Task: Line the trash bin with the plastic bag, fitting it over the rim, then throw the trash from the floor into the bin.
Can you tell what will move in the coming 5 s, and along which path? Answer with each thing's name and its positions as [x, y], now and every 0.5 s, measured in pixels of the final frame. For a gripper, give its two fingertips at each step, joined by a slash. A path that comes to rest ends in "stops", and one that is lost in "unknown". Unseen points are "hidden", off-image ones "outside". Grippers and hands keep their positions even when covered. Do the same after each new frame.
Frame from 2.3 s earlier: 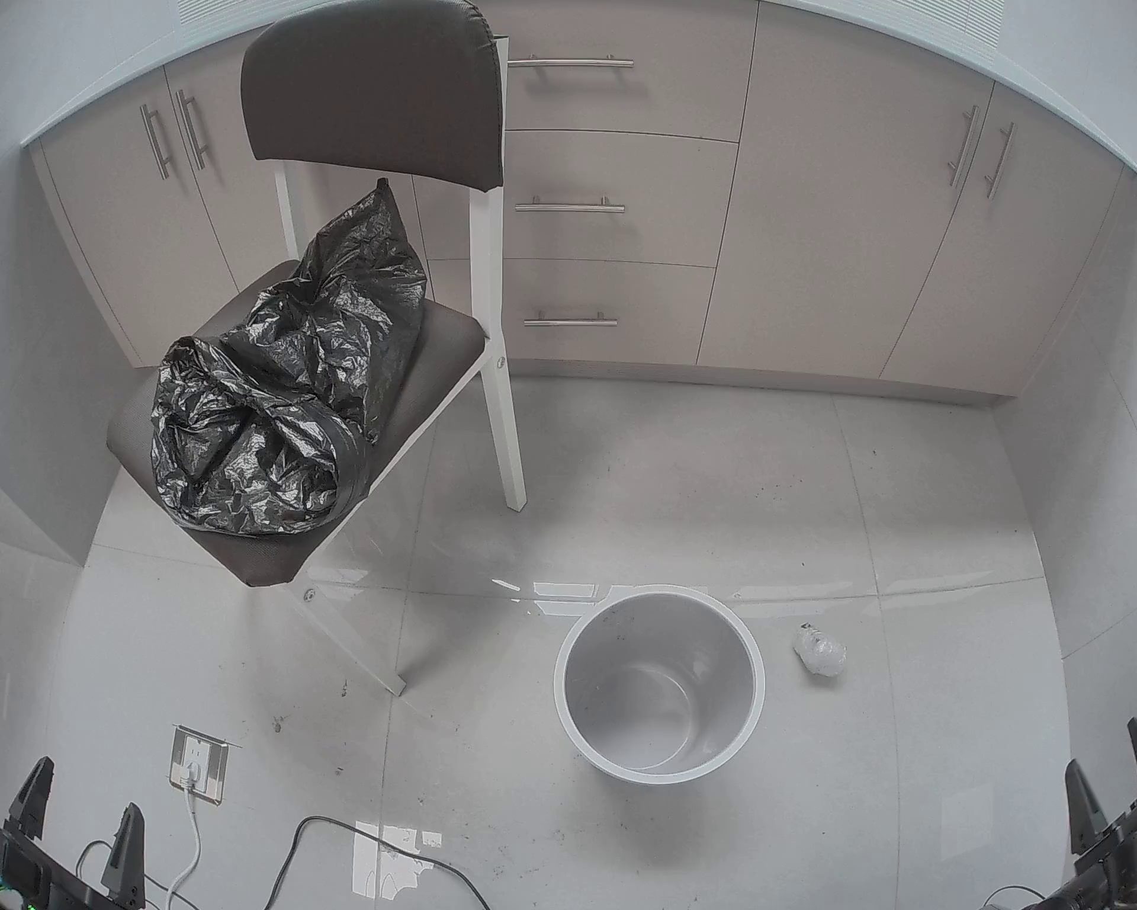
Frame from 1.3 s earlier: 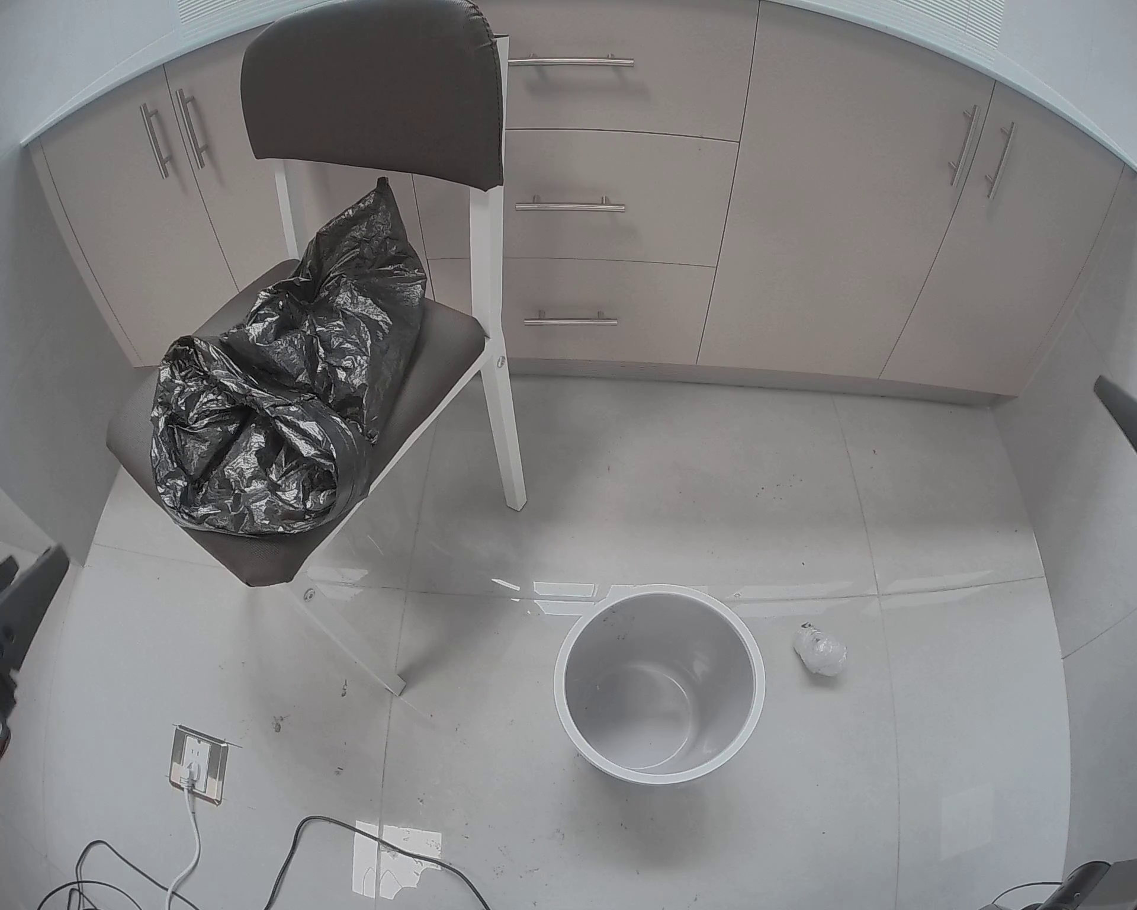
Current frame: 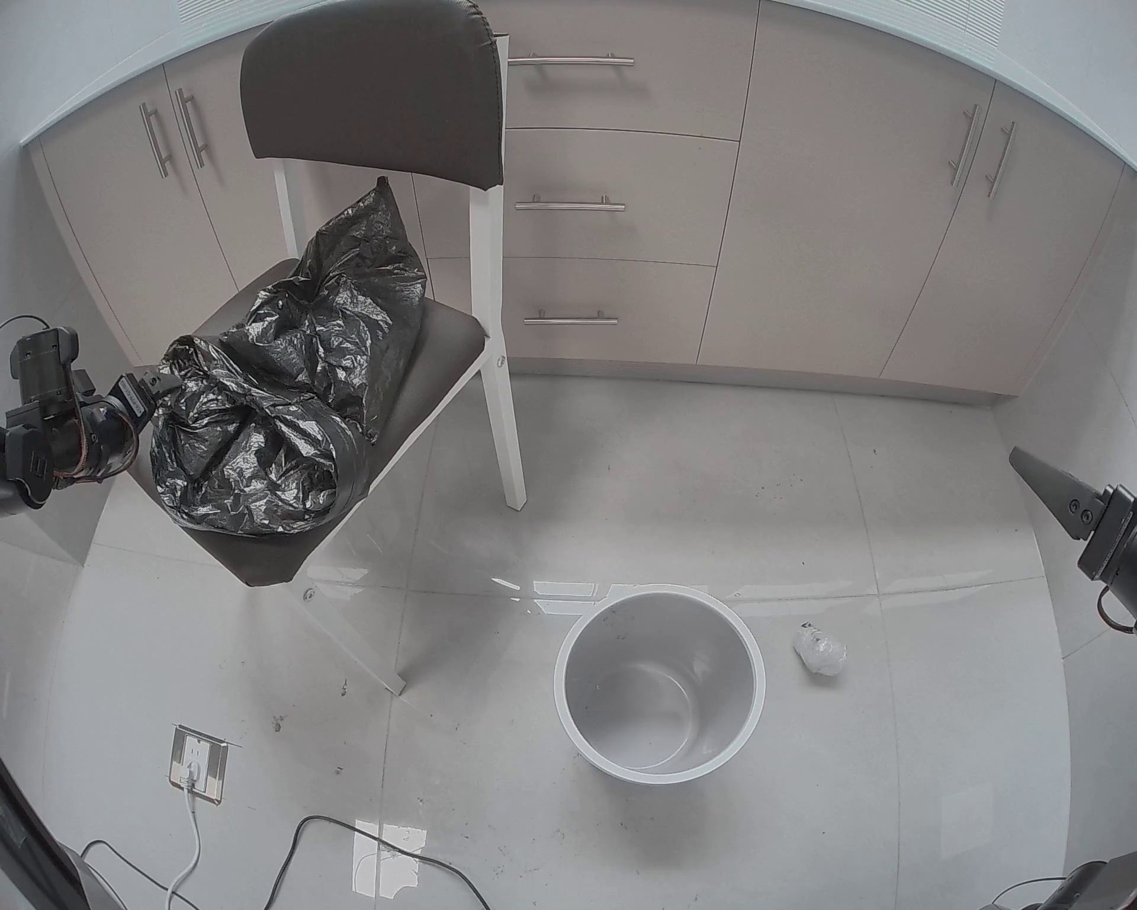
black plastic bag: [293, 379] [293, 379] [293, 379] [305, 398] [364, 496] [453, 649] [516, 662] [540, 640] [530, 651] [521, 661] [524, 660]
robot's left gripper: [132, 445]/[176, 387] [148, 454]/[187, 390] [167, 461]/[205, 398] [191, 429]/[193, 425] [230, 445]/[232, 441] [400, 586]/[401, 586] [483, 558]/[485, 559] [515, 549]/[517, 547] [522, 563]/[524, 561] [523, 566]/[525, 563] [525, 573]/[527, 571]
robot's right gripper: [1019, 448]/[1061, 469] [1011, 456]/[1055, 476] [1007, 459]/[1051, 480] [1006, 459]/[1051, 480] [995, 473]/[1040, 489] [854, 553]/[911, 530] [640, 756]/[725, 676] [595, 793]/[682, 726] [566, 774]/[656, 726] [588, 740]/[676, 711] [577, 727]/[663, 703]

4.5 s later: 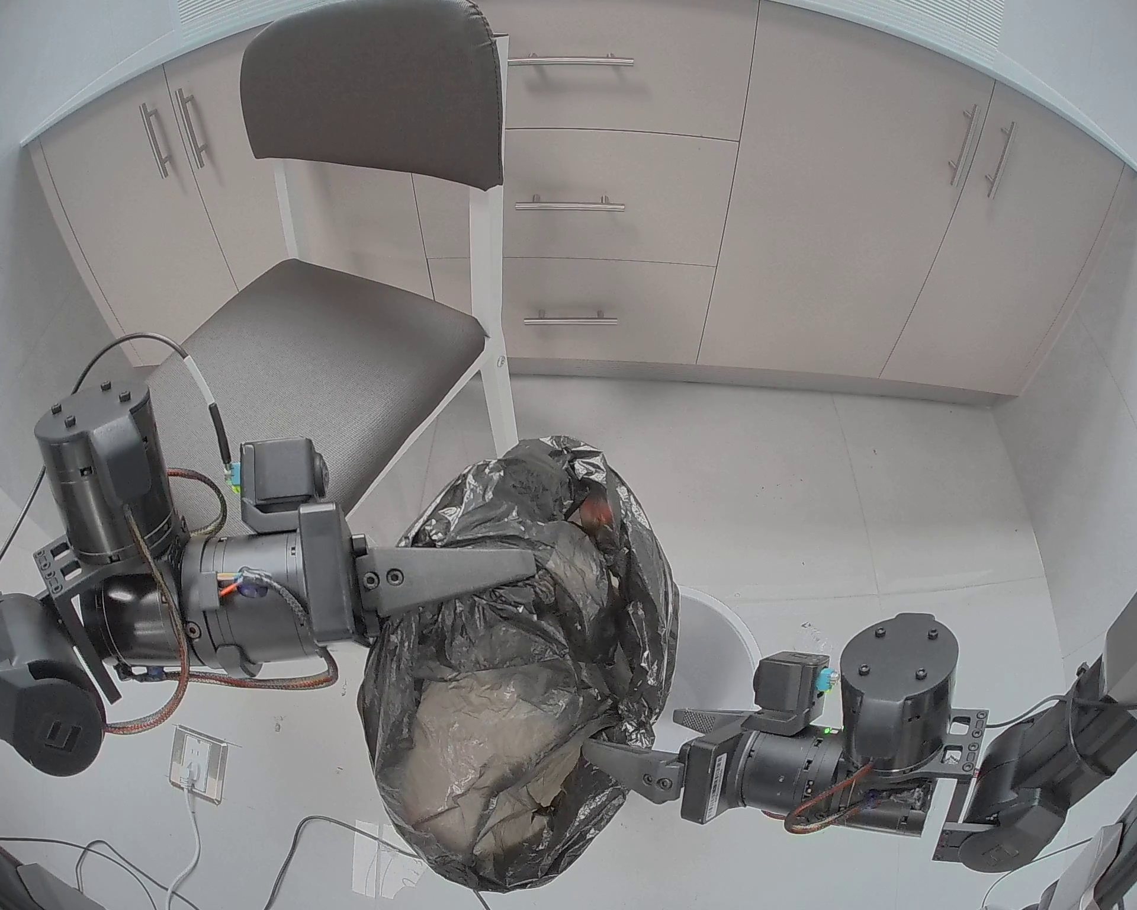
black plastic bag: [521, 661] [524, 660] [528, 658] [551, 672] [597, 686] [622, 682] [613, 691] [604, 685] [611, 685] [628, 688] [656, 689]
robot's left gripper: [523, 566]/[525, 563] [525, 573]/[527, 571] [525, 575]/[528, 573] [537, 589]/[539, 588] [589, 630]/[592, 629] [607, 662]/[610, 660] [601, 669]/[604, 668] [594, 642]/[597, 640] [600, 635]/[602, 633] [617, 649]/[619, 647] [638, 661]/[640, 659]
robot's right gripper: [588, 740]/[676, 711] [577, 727]/[663, 703] [617, 727]/[621, 726] [652, 707]/[656, 706] [697, 699]/[701, 698] [667, 657]/[671, 657] [657, 685]/[661, 684] [647, 664]/[650, 663] [659, 686]/[662, 685] [705, 685]/[708, 685] [741, 678]/[744, 677]

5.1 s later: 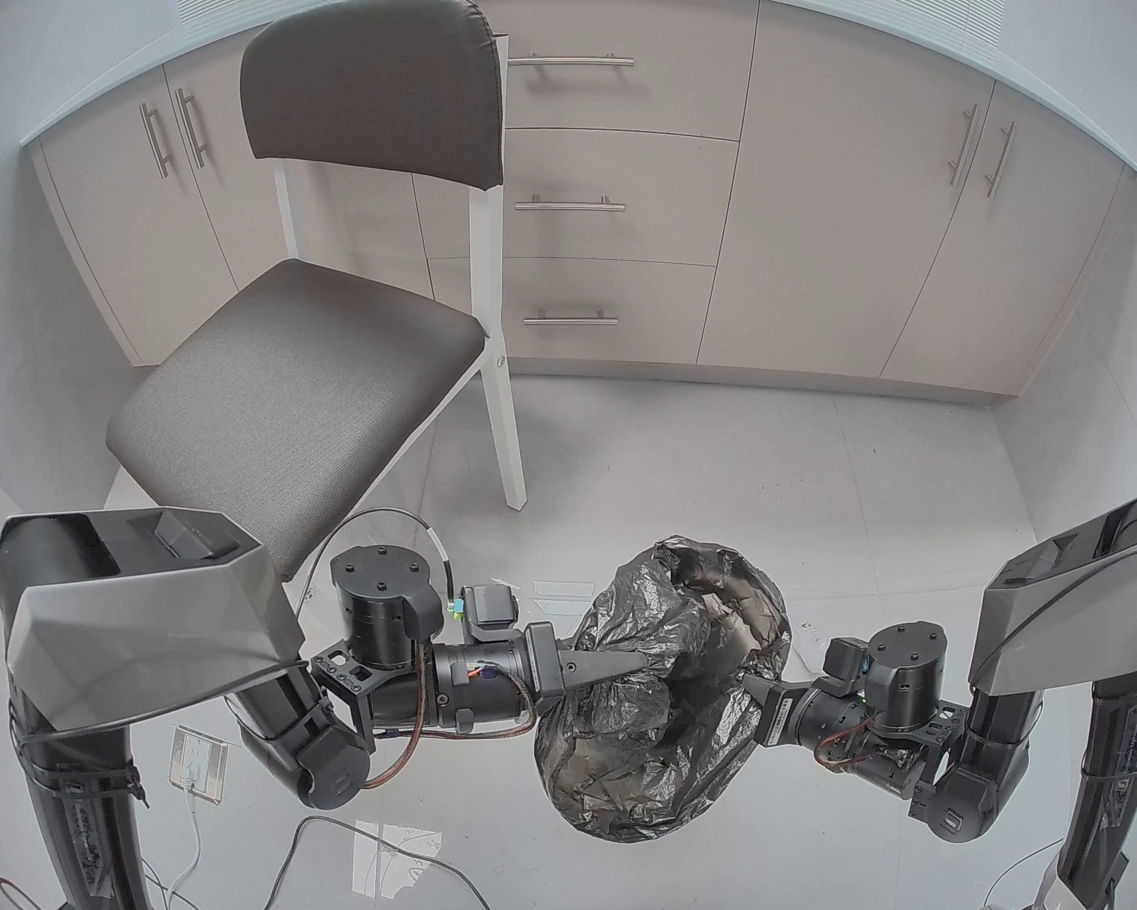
black plastic bag: [661, 690] [657, 686] [639, 674] [637, 674] [639, 672] [645, 683] [650, 687] [653, 685] [654, 677] [652, 672] [657, 681]
robot's left gripper: [638, 663]/[640, 661] [617, 660]/[620, 658] [568, 635]/[570, 633] [534, 632]/[538, 630] [545, 627]/[549, 626] [550, 636]/[555, 635] [553, 646]/[557, 645] [553, 645]/[557, 644] [551, 638]/[555, 637] [548, 637]/[552, 636] [554, 646]/[558, 645]
robot's right gripper: [747, 675]/[751, 675] [762, 665]/[765, 665] [766, 662]/[769, 662] [765, 663]/[768, 663] [764, 664]/[767, 664] [764, 667]/[767, 666] [764, 687]/[767, 686] [781, 676]/[785, 676] [778, 656]/[782, 656] [771, 642]/[774, 642] [783, 662]/[786, 661]

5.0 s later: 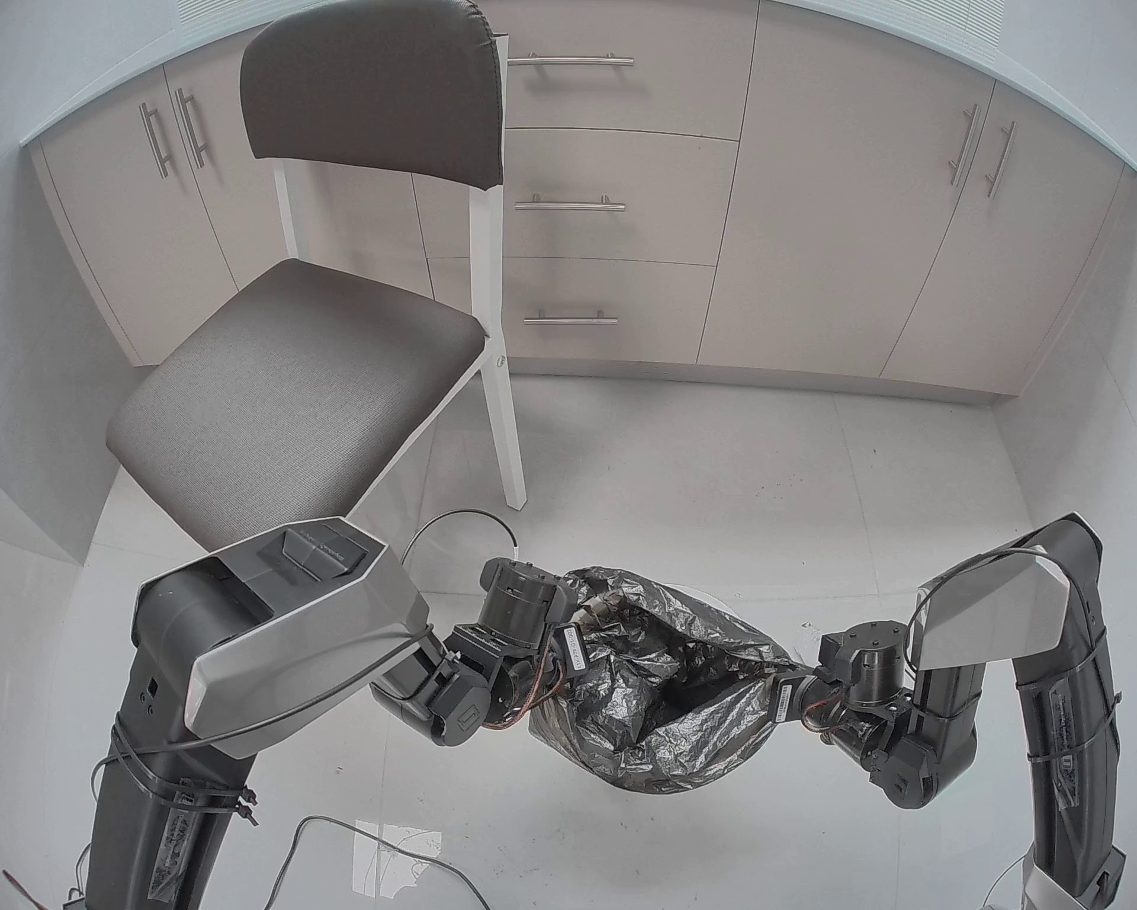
robot's left gripper: [554, 646]/[558, 645] [536, 652]/[578, 642] [518, 655]/[597, 635] [516, 655]/[595, 635] [510, 674]/[590, 656] [529, 683]/[613, 662] [535, 691]/[618, 671] [538, 687]/[620, 668] [554, 653]/[635, 635] [548, 638]/[623, 618] [547, 642]/[622, 622]
robot's right gripper: [783, 662]/[786, 661] [764, 665]/[801, 660] [748, 661]/[820, 652] [742, 658]/[815, 648] [733, 691]/[807, 674] [702, 735]/[777, 712] [701, 743]/[773, 723] [708, 731]/[780, 713] [707, 657]/[784, 637] [679, 620]/[755, 601] [676, 635]/[753, 613]

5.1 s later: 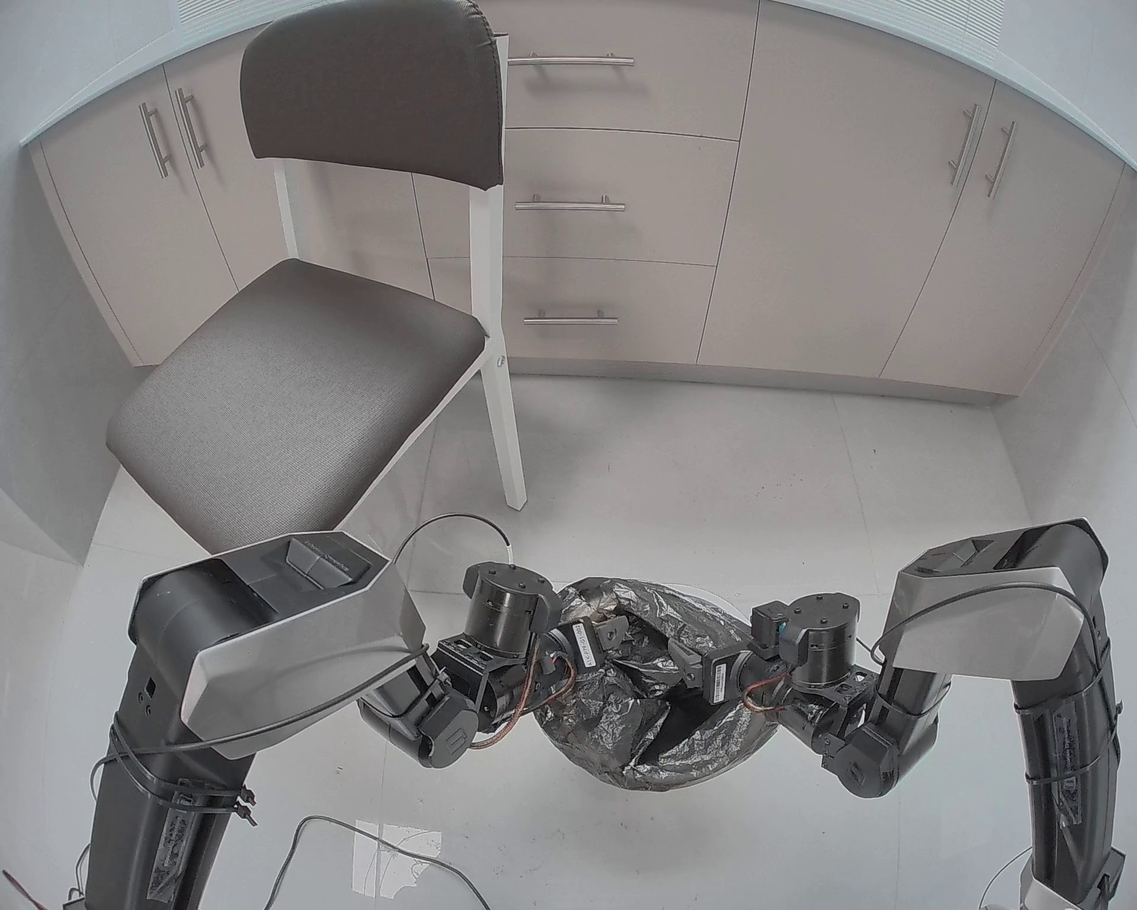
robot's left gripper: [547, 643]/[622, 623] [546, 643]/[621, 624] [546, 645]/[622, 625] [548, 649]/[624, 630] [548, 649]/[624, 631] [547, 650]/[624, 631] [548, 650]/[624, 631] [547, 649]/[624, 631] [547, 650]/[624, 631] [547, 650]/[624, 631] [540, 658]/[621, 655]
robot's right gripper: [675, 639]/[751, 617] [678, 625]/[754, 608] [697, 585]/[772, 580] [711, 579]/[785, 576] [681, 627]/[754, 610] [691, 625]/[763, 612] [713, 596]/[785, 588] [729, 578]/[799, 575] [737, 579]/[806, 578] [741, 578]/[809, 578] [719, 564]/[791, 564]

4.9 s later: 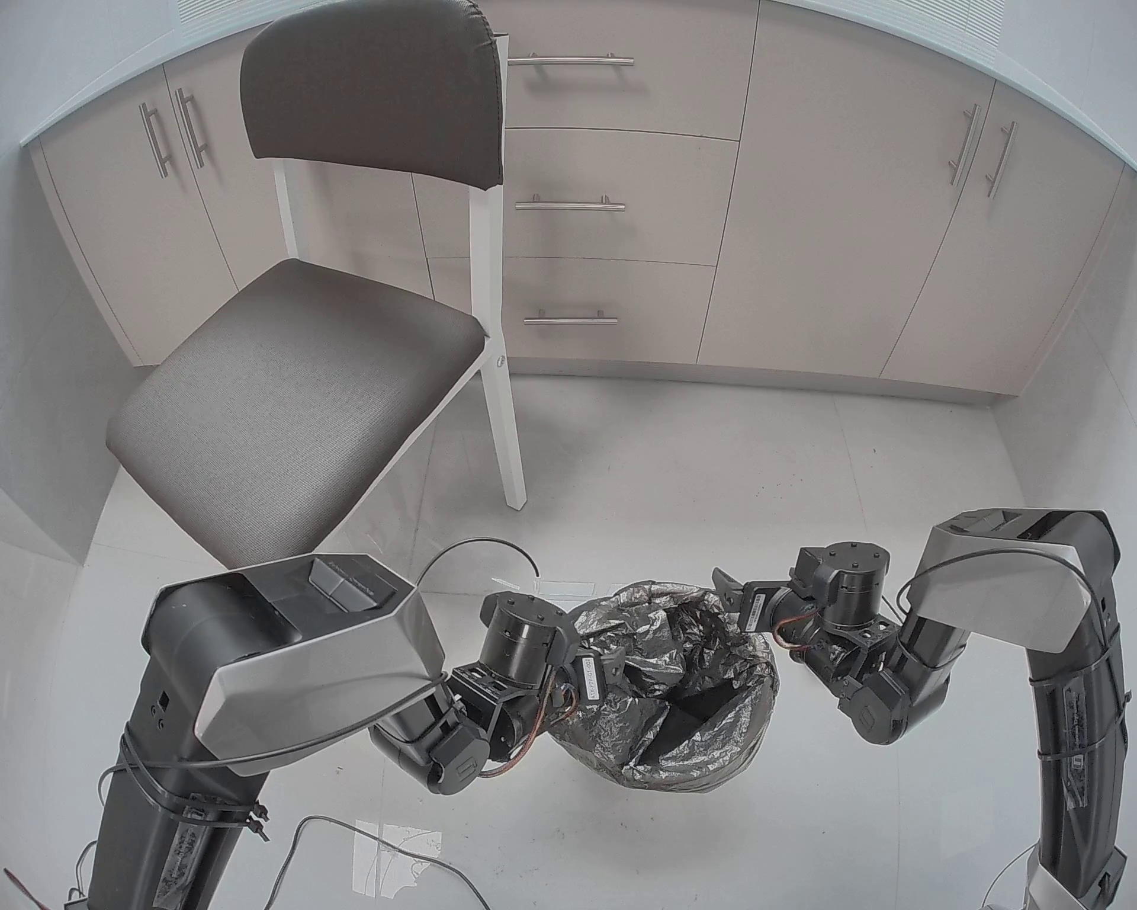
robot's left gripper: [537, 657]/[618, 652] [533, 663]/[612, 675] [512, 653]/[589, 668] [535, 641]/[618, 650] [559, 610]/[639, 636] [575, 597]/[648, 629] [560, 601]/[630, 634] [561, 592]/[635, 620] [569, 596]/[649, 622] [543, 648]/[622, 677] [537, 665]/[615, 690]
robot's right gripper: [720, 569]/[792, 569] [721, 556]/[793, 557] [724, 552]/[796, 554] [726, 548]/[798, 550] [727, 546]/[799, 548] stops

